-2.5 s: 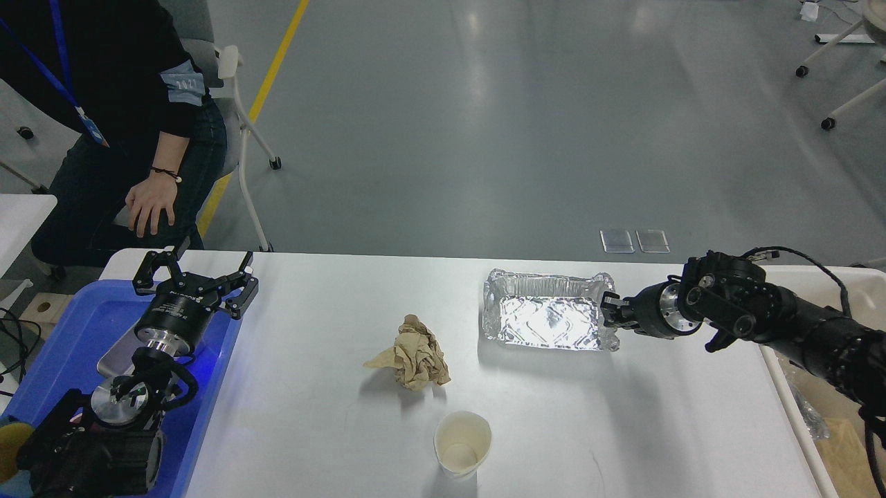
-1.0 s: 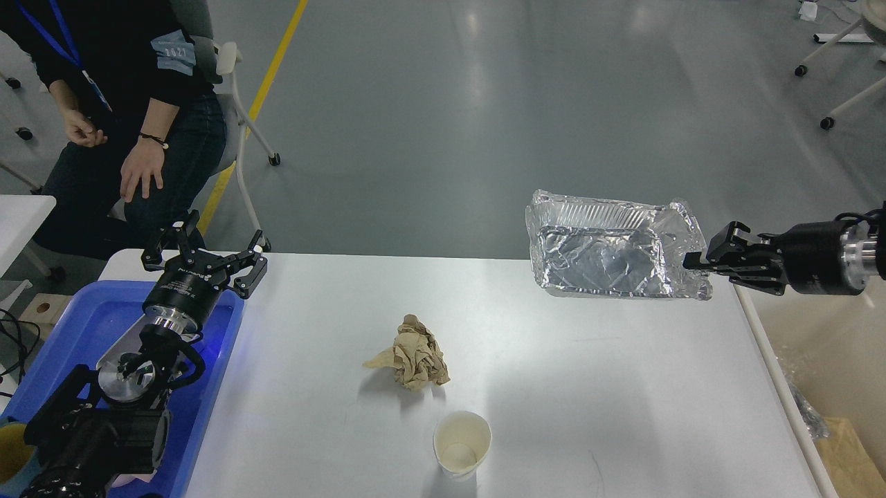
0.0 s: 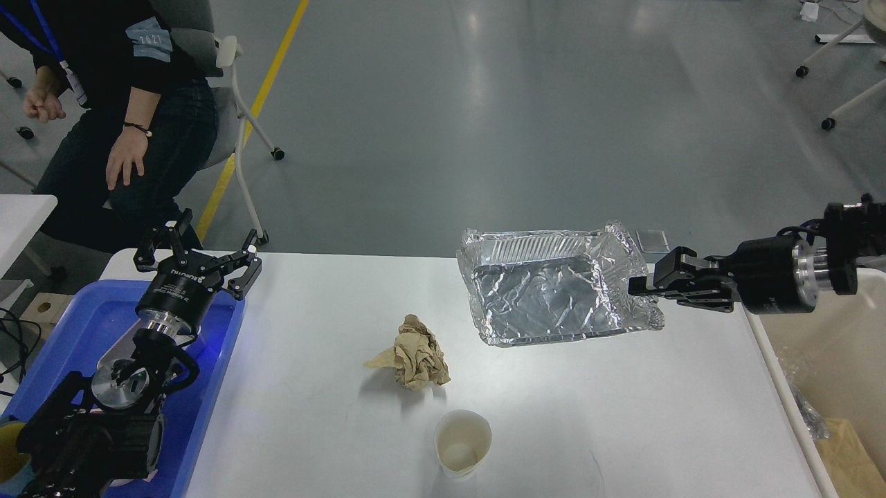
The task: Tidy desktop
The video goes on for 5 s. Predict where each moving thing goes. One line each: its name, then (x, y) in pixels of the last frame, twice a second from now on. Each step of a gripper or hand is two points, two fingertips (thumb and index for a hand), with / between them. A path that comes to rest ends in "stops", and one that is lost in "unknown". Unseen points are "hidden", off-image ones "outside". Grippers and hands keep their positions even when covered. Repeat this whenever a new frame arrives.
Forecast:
aluminium foil tray: (556, 286) (574, 284) (586, 286) (591, 287) (594, 286) (604, 281) (618, 258) (629, 233) (640, 227) (650, 223) (671, 220)
hand on the left: (46, 112)/(58, 119) (59, 113)/(67, 121) (63, 113)/(70, 123) (65, 114)/(71, 124) (63, 115)/(69, 124) (65, 115)/(70, 125) (70, 116)/(76, 127) (76, 115)/(87, 128) (77, 116)/(90, 128) (81, 110)/(92, 124) (83, 109)/(91, 122)
robot's left gripper: (198, 209)/(256, 229) (159, 205)/(222, 223) (196, 222)/(250, 247) (52, 185)/(124, 208) (108, 162)/(171, 193) (126, 134)/(179, 175) (135, 154)/(144, 208) (82, 195)/(60, 242) outside (98, 230)/(41, 256) (283, 264)/(233, 273)
robot's right gripper: (623, 284)/(623, 284) (633, 286)/(633, 286) (653, 295)/(653, 295) (655, 291)/(655, 291) (656, 290)/(656, 290) (667, 288)/(667, 288) (683, 270)/(683, 270) (695, 244)/(695, 244) (710, 235)/(710, 235) (720, 233)/(720, 233) (740, 233)/(740, 233)

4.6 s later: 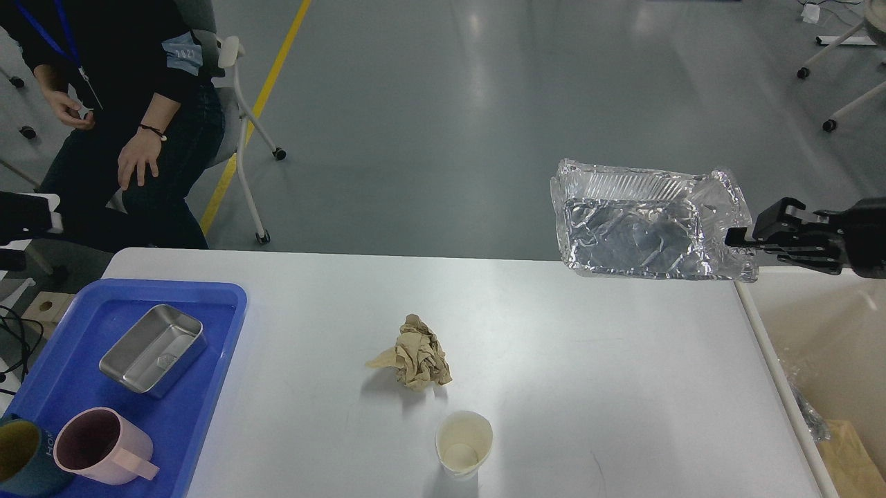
aluminium foil tray: (651, 223) (673, 220) (689, 217) (700, 216) (706, 218) (716, 221) (723, 221) (730, 221) stops
hand on the left: (82, 109)/(93, 123) (83, 109)/(91, 122) outside outside outside outside (94, 0)/(84, 15) outside outside outside outside
hand on the right: (119, 165)/(123, 188) (121, 161)/(124, 183) (123, 157)/(131, 177) (129, 160)/(131, 185) (132, 153)/(131, 176) (125, 143)/(119, 164) (112, 22)/(106, 39) outside outside outside outside
robot's left gripper: (126, 237)/(70, 260) (294, 265)/(244, 272) (371, 244)/(317, 245) (354, 190)/(298, 196) (375, 284)/(322, 286) (444, 330)/(391, 328) (493, 370)/(438, 360) (474, 391)/(420, 376) (469, 406)/(415, 389) (469, 411)/(415, 394) (475, 418)/(422, 400)
robot's right gripper: (722, 233)/(722, 233) (744, 234)/(744, 234) (757, 231)/(757, 231) (771, 228)/(771, 228) (781, 231)/(781, 231) (789, 233)/(789, 233) (795, 234)/(795, 234) (799, 237)/(799, 237) stops

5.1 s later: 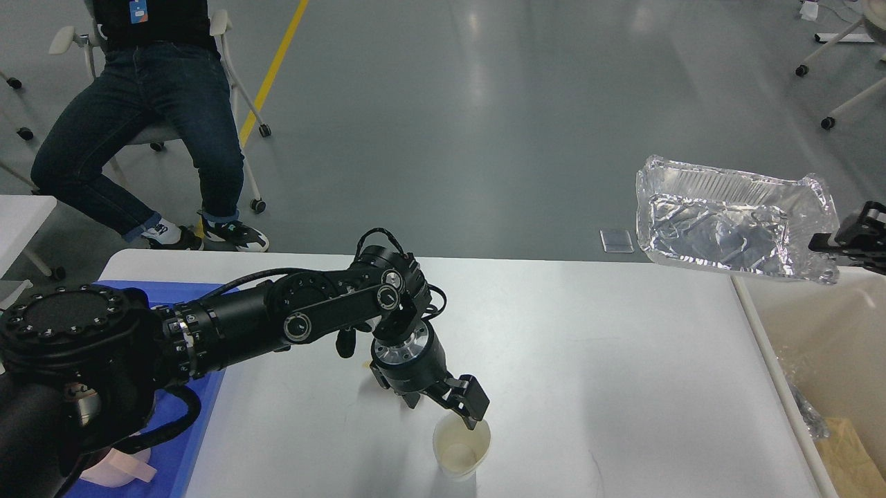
aluminium foil tray: (735, 220) (737, 220) (742, 220) (748, 220) (748, 228) (709, 265) (631, 294) (584, 311) (565, 308) (568, 301) (563, 307)
white paper cup: (462, 444) (462, 444) (462, 444) (449, 442) (468, 384) (456, 233) (455, 155) (487, 127) (523, 163) (563, 229) (598, 255)
robot's left gripper: (473, 419)/(419, 400) (466, 435)/(413, 416) (446, 442)/(423, 432) (427, 431)/(427, 431) (452, 389)/(452, 389) (431, 236)/(431, 236) (432, 165)/(431, 166) (465, 133)/(463, 133) (503, 177)/(500, 178) (546, 237)/(542, 238) (573, 257)/(568, 258)
robot's right gripper: (806, 238)/(806, 238) (807, 237)/(807, 237) (812, 238)/(812, 238) (818, 239)/(818, 239) (818, 247)/(818, 247) (780, 279)/(780, 279) (698, 301)/(698, 301) (645, 317)/(645, 317) (628, 307)/(628, 307) (634, 302)/(634, 302) (627, 309)/(627, 309)

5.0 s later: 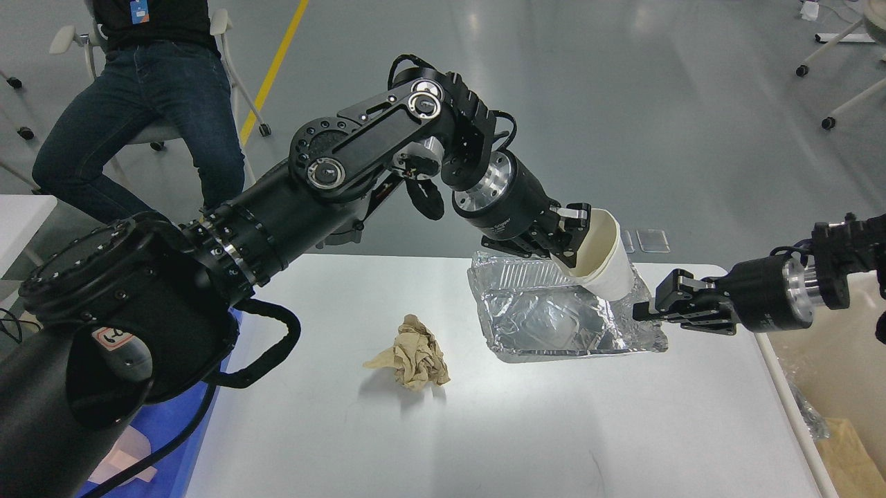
aluminium foil tray: (563, 307) (572, 313) (583, 313) (586, 319) (567, 329) (547, 292) (551, 280) (556, 271) (564, 270) (573, 270) (576, 259)
white paper cup: (598, 255) (597, 289) (583, 301) (565, 330) (552, 344) (553, 275) (558, 263) (565, 256) (573, 255) (580, 257) (585, 247)
robot's left gripper: (573, 257)/(568, 258) (581, 276)/(546, 280) (590, 259)/(529, 268) (553, 167)/(494, 194) (511, 153)/(462, 191) (469, 158)/(424, 197) (414, 103)/(385, 159) outside/(270, 57) outside/(254, 60) (225, 103)/(271, 153) (131, 272)/(124, 332)
robot's right gripper: (627, 309)/(627, 309) (638, 308)/(638, 308) (650, 308)/(650, 308) (656, 311)/(656, 311) (634, 326)/(634, 326) (609, 308)/(609, 308) (612, 296)/(612, 296) (620, 290)/(620, 290) (629, 289)/(629, 289) (637, 290)/(637, 290) (641, 283)/(641, 283)

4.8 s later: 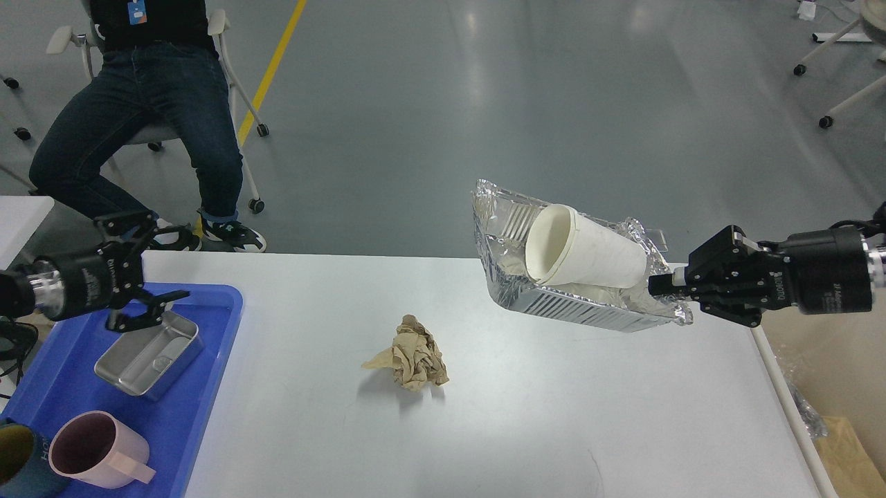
robot's left gripper: (191, 227)/(198, 284) outside outside (56, 236)/(12, 290) (246, 217)/(200, 249) (318, 238)/(271, 266) (372, 262)/(326, 289) (416, 323)/(366, 341) (415, 340)/(365, 357) (402, 352)/(353, 370) (400, 351)/(367, 365)

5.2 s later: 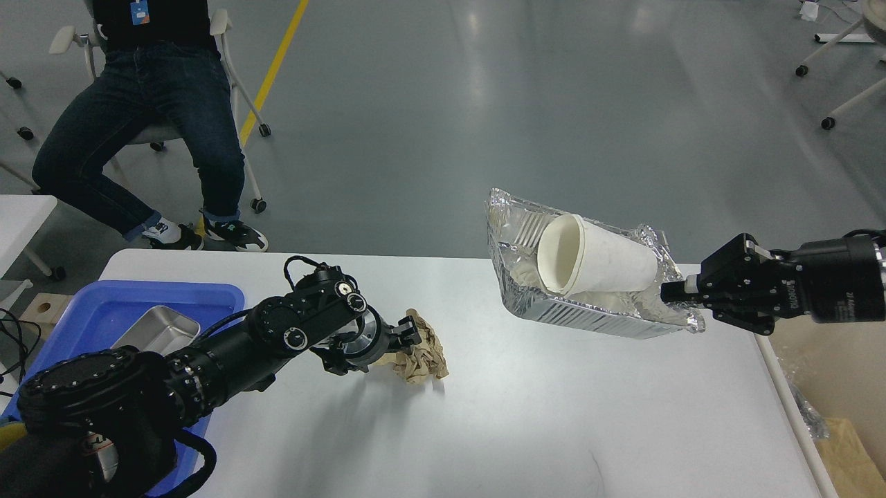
aluminium foil tray: (588, 271) (591, 274) (595, 274) (595, 274) (560, 310) (526, 297) (506, 323) (515, 333) (533, 326) (542, 326) (550, 321)
white paper cup: (595, 257) (598, 261) (604, 261) (604, 261) (568, 297) (534, 285) (515, 311) (527, 323) (547, 315) (556, 317) (564, 312)
crumpled brown paper: (414, 350) (415, 349) (419, 343) (403, 249) (402, 168) (415, 141) (457, 108) (462, 131) (493, 205) (516, 208) (540, 216)
robot's left gripper: (393, 355)/(378, 361) (387, 359)/(387, 359) (396, 323)/(396, 323) (400, 220)/(400, 220) (420, 120)/(420, 120) (415, 77)/(415, 77) (453, 50)/(453, 50) (475, 94)/(475, 94) (514, 159)/(514, 159) (541, 155)/(541, 155) (565, 150)/(565, 150)
robot's right gripper: (652, 292)/(652, 292) (655, 296)/(655, 296) (659, 296)/(659, 296) (658, 296)/(658, 296) (627, 327)/(627, 327) (584, 325)/(584, 325) (565, 350)/(565, 350) (579, 349)/(579, 349) (596, 342)/(596, 342) (604, 342)/(604, 342) (607, 340)/(607, 340)

